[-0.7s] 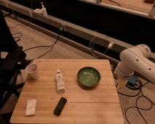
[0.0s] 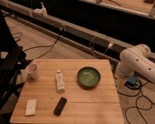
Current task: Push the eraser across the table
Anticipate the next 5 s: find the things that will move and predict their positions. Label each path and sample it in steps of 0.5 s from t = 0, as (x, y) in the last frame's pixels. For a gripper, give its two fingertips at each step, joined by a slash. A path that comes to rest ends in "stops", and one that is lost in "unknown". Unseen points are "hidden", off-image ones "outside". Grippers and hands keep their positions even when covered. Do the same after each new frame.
black rectangular eraser: (60, 106) (60, 106) (60, 106) (60, 106) (60, 106) (60, 106) (60, 106) (60, 106) (59, 106) (57, 105) (53, 102)
robot's right gripper: (118, 85)/(116, 77) (117, 81)/(117, 80) (107, 84)/(107, 83) (92, 90)/(91, 89) (84, 96)/(83, 95) (81, 99)/(80, 98) (74, 104)/(74, 103) (70, 108)/(69, 107) (65, 110)/(64, 109) (61, 109)/(60, 108) (57, 105)/(56, 105)

